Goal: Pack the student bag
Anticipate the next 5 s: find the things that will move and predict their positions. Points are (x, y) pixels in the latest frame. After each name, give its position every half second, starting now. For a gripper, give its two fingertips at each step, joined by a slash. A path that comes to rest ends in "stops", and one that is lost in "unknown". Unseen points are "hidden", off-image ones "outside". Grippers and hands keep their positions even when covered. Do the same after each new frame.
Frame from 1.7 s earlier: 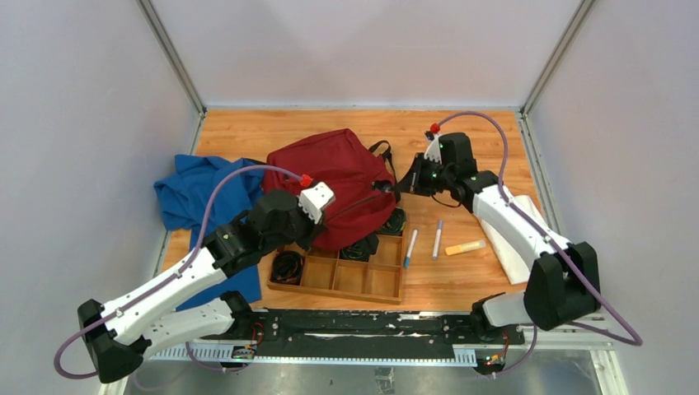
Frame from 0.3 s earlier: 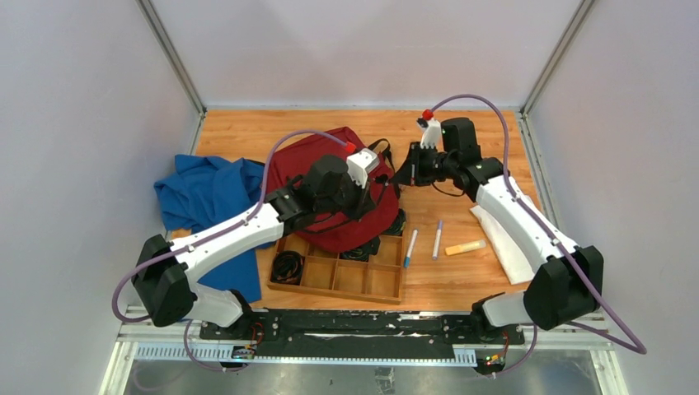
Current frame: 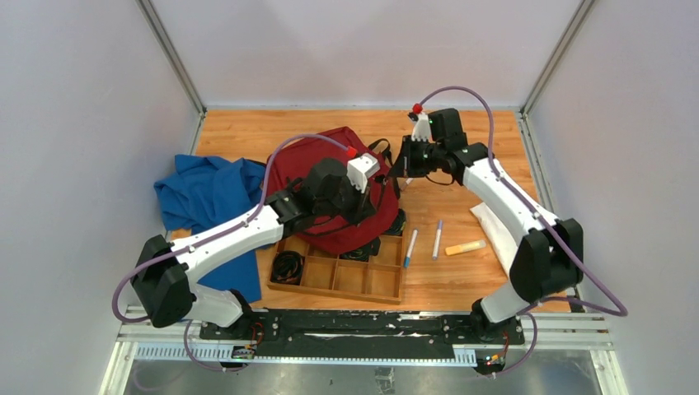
robot's left gripper: (376, 212)/(376, 212) (371, 226)/(371, 226) (365, 227)/(365, 227) (362, 229)/(362, 229) (362, 231)/(362, 231) (360, 230)/(360, 230) (334, 198)/(357, 212) (293, 180)/(320, 182) (293, 168)/(317, 167) (322, 185)/(341, 187) (311, 171)/(335, 173)
robot's right gripper: (390, 173)/(390, 173) (383, 166)/(383, 166) (375, 163)/(375, 163) (375, 160)/(375, 160) (376, 154)/(376, 154) (374, 152)/(374, 152) (382, 139)/(396, 139) (384, 179)/(399, 177) (428, 233)/(447, 233) (432, 240)/(447, 240) (403, 206)/(425, 210)

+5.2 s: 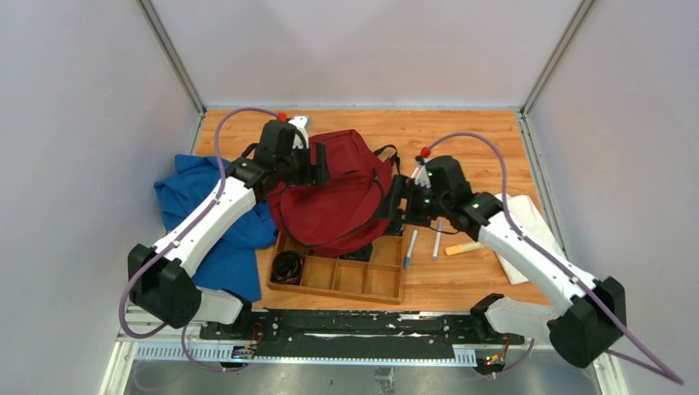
red backpack: (331, 191) (331, 191) (342, 180) (342, 182) (342, 182) (342, 182) (342, 182) (342, 182) (342, 182) (345, 176) (374, 175)
white marker with pinkish-brown cap: (413, 176) hidden (413, 176) (413, 176) (413, 176) (414, 177) (415, 181) (428, 186) (450, 215) (454, 214) (462, 225)
robot's left gripper: (305, 174)/(330, 176) (305, 179)/(329, 180) (305, 179)/(329, 180) (306, 178)/(330, 180) (304, 182)/(327, 188) (305, 190)/(328, 195) (307, 191)/(329, 196) (337, 191)/(359, 202) (364, 193)/(386, 208) (393, 183)/(393, 183) (436, 146)/(436, 146)
robot's right gripper: (375, 214)/(398, 219) (363, 212)/(363, 212) (387, 172)/(392, 173) (425, 162)/(437, 166) (413, 167)/(426, 171) (413, 177)/(424, 180) (418, 179)/(418, 179) (429, 182)/(429, 182) (453, 212)/(453, 212) (457, 207)/(457, 207) (463, 213)/(463, 213)

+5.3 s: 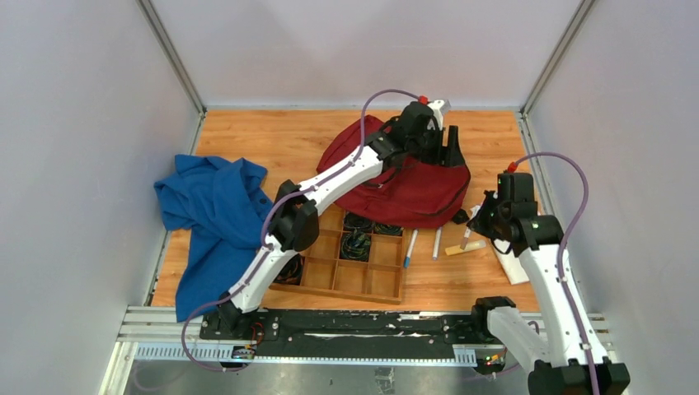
white marker with pinkish-brown cap: (467, 232) (470, 232) (463, 216) (460, 208) (455, 200) (452, 200) (448, 200) (429, 183) (392, 164) hidden hidden
robot's left gripper: (445, 158)/(464, 161) (388, 117)/(408, 119) (385, 165)/(402, 175) (379, 166)/(380, 166) (371, 148)/(392, 160) (376, 154)/(399, 166) (384, 158)/(384, 158) (377, 137)/(377, 137) (378, 139)/(378, 139) (380, 147)/(380, 147) (377, 150)/(377, 150)
robot's right gripper: (473, 225)/(473, 225) (476, 224)/(476, 224) (464, 218)/(464, 218) (463, 216)/(463, 216) (455, 197)/(455, 197) (453, 197)/(453, 197) (451, 200)/(451, 200) (429, 183)/(429, 183) (394, 163)/(394, 163) (378, 149)/(378, 149) (382, 152)/(395, 158)

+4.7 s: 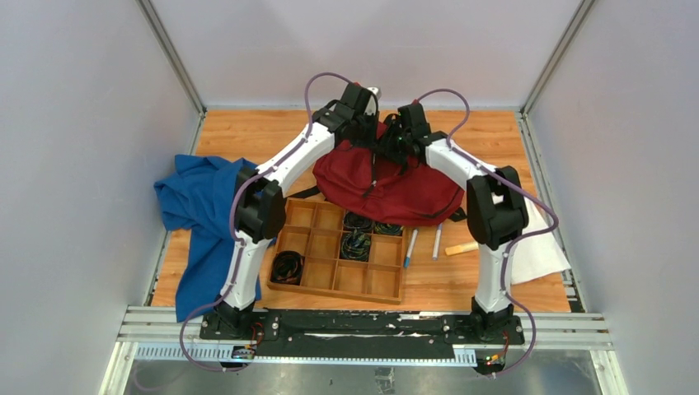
white marker with purple cap: (437, 239) (437, 239) (437, 239) (437, 239) (435, 241) (429, 255) (427, 231) (390, 180) (375, 166) stops
robot's right gripper: (373, 151)/(383, 157) (417, 161)/(432, 165) (445, 244)/(461, 249) (436, 246)/(448, 250) (431, 244)/(436, 246) (430, 262)/(430, 262) (431, 238)/(431, 238) (391, 185)/(391, 185) (375, 169)/(377, 170) (393, 176)/(410, 180) (415, 248)/(430, 252)

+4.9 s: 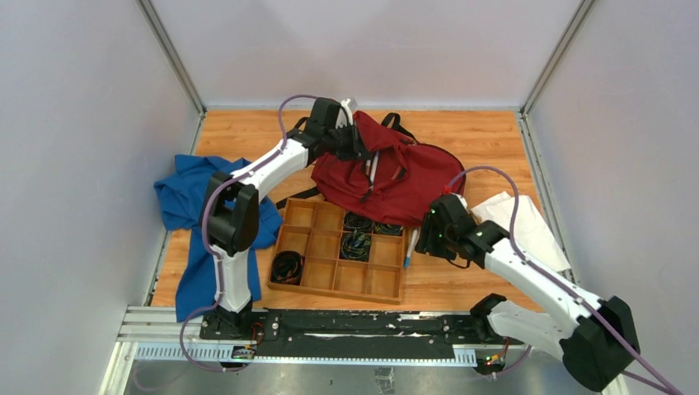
white marker with blue cap: (410, 249) (414, 252) (424, 259) (403, 219) (383, 180) (380, 168) stops
orange highlighter: hidden (465, 248) hidden hidden (465, 248) (465, 248) (465, 248) (465, 248) (451, 225) (437, 201) (412, 176)
robot's right gripper: (417, 247)/(432, 250) (408, 244)/(418, 246) (426, 251)/(426, 251) (406, 188)/(406, 188) (379, 159)/(379, 159) (381, 159)/(397, 165) (472, 248)/(489, 259) (468, 241)/(483, 254) (462, 237)/(472, 247) (471, 236)/(476, 240) (414, 166)/(419, 168)

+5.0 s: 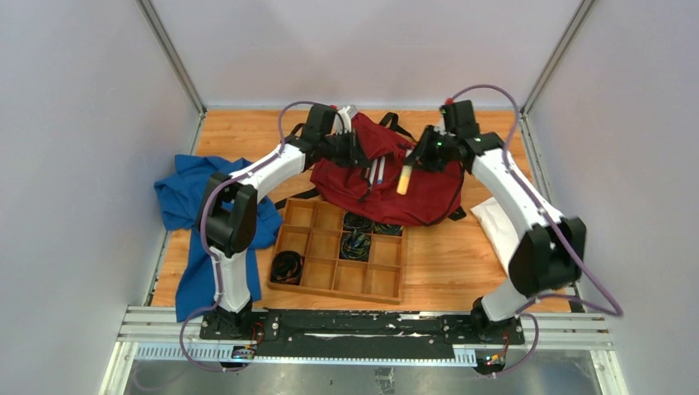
white marker with purple cap: (372, 173) (376, 171) (377, 170) (377, 168) (380, 168) (381, 170) (383, 171) (388, 172) hidden hidden hidden
orange highlighter: (405, 175) (386, 176) (374, 165) (376, 164) (380, 163) hidden hidden (381, 172) hidden hidden hidden
robot's left gripper: (371, 165)/(371, 165) (376, 158)/(376, 158) (373, 154)/(373, 154) (375, 152)/(375, 152) (385, 142)/(392, 139) (376, 146)/(392, 144) (332, 136)/(345, 134) (336, 182)/(347, 181) (348, 180)/(362, 176) (345, 175)/(350, 174) (333, 170)/(348, 165)
robot's right gripper: (407, 164)/(411, 166) (384, 167)/(388, 169) (374, 153)/(378, 156) (375, 158)/(389, 164) (405, 185)/(417, 188) (422, 197)/(423, 197) (384, 150)/(384, 150) (377, 156)/(377, 156) (373, 184)/(382, 184) (364, 198)/(376, 203) (363, 198)/(370, 201)

